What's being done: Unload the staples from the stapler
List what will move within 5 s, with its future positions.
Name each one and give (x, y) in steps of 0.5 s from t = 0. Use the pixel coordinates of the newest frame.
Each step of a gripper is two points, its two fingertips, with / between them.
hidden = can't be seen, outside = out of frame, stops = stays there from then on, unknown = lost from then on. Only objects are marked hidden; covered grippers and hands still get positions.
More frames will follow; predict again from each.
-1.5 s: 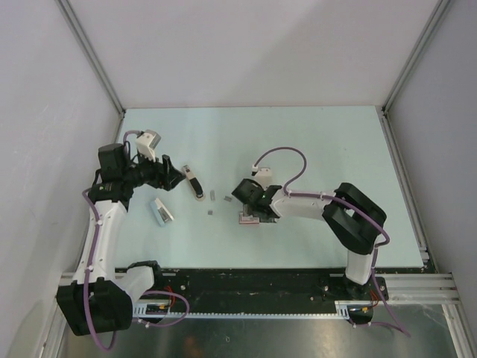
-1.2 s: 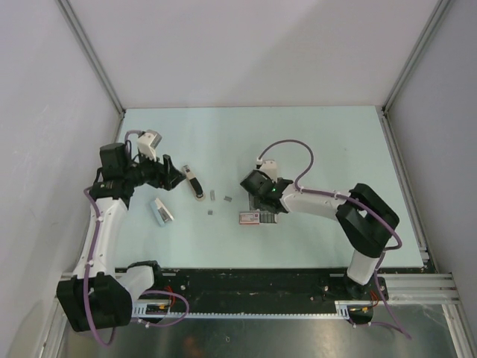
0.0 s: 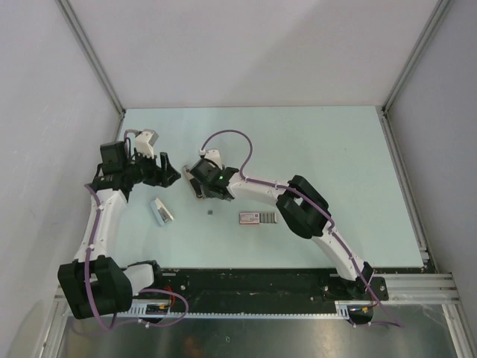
robot's right gripper: (209, 192)/(221, 189) (213, 191)/(220, 190) (217, 193)/(222, 192) (219, 193)/(222, 192) (226, 183)/(229, 183) (256, 209)/(259, 208) (263, 218)/(266, 218) stops

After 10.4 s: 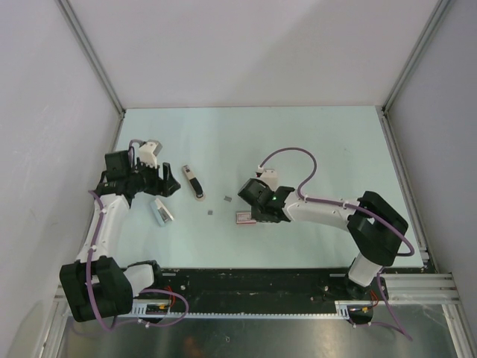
robot's left gripper: (163, 181)/(179, 185) (168, 183)/(182, 187) (203, 188)/(213, 196) (215, 190)/(224, 198) (215, 189)/(224, 197) (214, 187)/(223, 196) (213, 186)/(223, 195) (213, 187)/(222, 196) (212, 189)/(221, 198) (212, 190)/(221, 199) (216, 190)/(224, 200)
robot's right gripper: (256, 214)/(263, 214) (274, 207)/(274, 207) (283, 218)/(283, 218) (266, 214)/(266, 214) (262, 223)/(262, 223) (264, 224)/(264, 224) (265, 226)/(265, 226) (264, 222)/(264, 222) (263, 221)/(263, 221) (275, 201)/(275, 201) (281, 206)/(282, 206)

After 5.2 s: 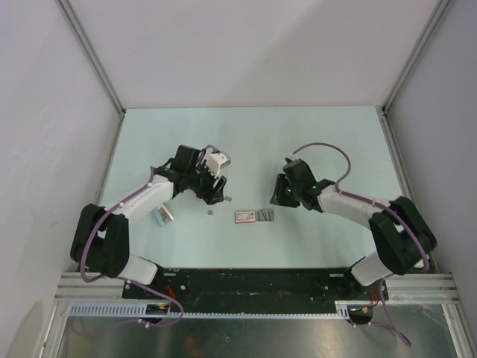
short grey staple strip: (228, 198) (228, 198) hidden hidden hidden hidden hidden hidden hidden (243, 148) (246, 132)
robot's left gripper: (213, 188)/(223, 198) (200, 177)/(211, 185) (225, 182)/(230, 200) (232, 191)/(228, 209) (233, 191)/(229, 205) (232, 195)/(228, 204) (231, 198)/(229, 204) (231, 199)/(230, 203) (235, 197)/(235, 198) (246, 148)/(246, 149) (253, 112)/(253, 112)
robot's right gripper: (271, 202)/(278, 203) (237, 195)/(248, 192) (259, 174)/(271, 172) (285, 171)/(294, 172) (288, 170)/(295, 171) (287, 172)/(294, 173) (287, 172)/(293, 173) (287, 172)/(293, 173) (285, 173)/(291, 174) (273, 172)/(282, 171) (262, 160)/(271, 149)

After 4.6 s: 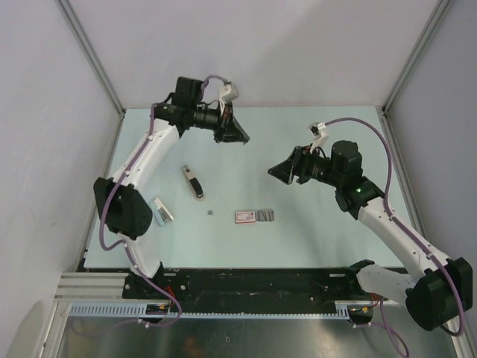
short grey staple strip: (245, 142) (246, 129) (246, 122) (249, 127) (252, 132) (253, 134) (254, 143) (257, 169) (261, 204) (265, 215) (266, 215)
robot's left gripper: (249, 139)/(249, 139) (252, 111)/(252, 111) (248, 120)/(248, 120) (254, 129)/(254, 129) (254, 129)/(254, 129) (254, 130)/(254, 130) (255, 135)/(253, 136) (244, 134)/(250, 137) (224, 173)/(232, 178) (225, 181)/(231, 186) (225, 183)/(230, 187)
robot's right gripper: (268, 171)/(280, 167) (262, 154)/(269, 144) (260, 138)/(265, 130) (253, 136)/(257, 130) (249, 137)/(250, 135) (249, 137)/(250, 136) (252, 145)/(253, 144) (253, 175)/(255, 174) (266, 219)/(268, 218) (268, 224)/(271, 224) (268, 220)/(271, 220)

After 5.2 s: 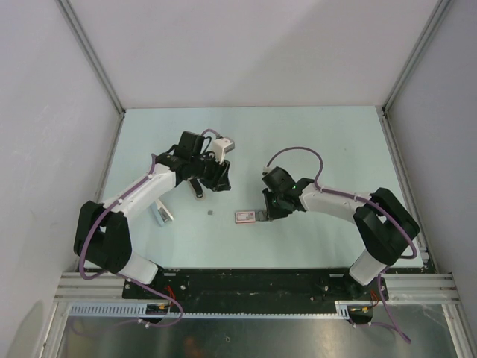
robot's right gripper: (268, 218)/(271, 218) (267, 217)/(270, 217) (267, 217)/(270, 216) (265, 217)/(271, 216) (270, 201)/(271, 201) (273, 211)/(273, 211) (271, 212)/(271, 212) (269, 213)/(269, 213) (267, 214)/(267, 214) (267, 212)/(268, 212) (270, 213)/(271, 213)

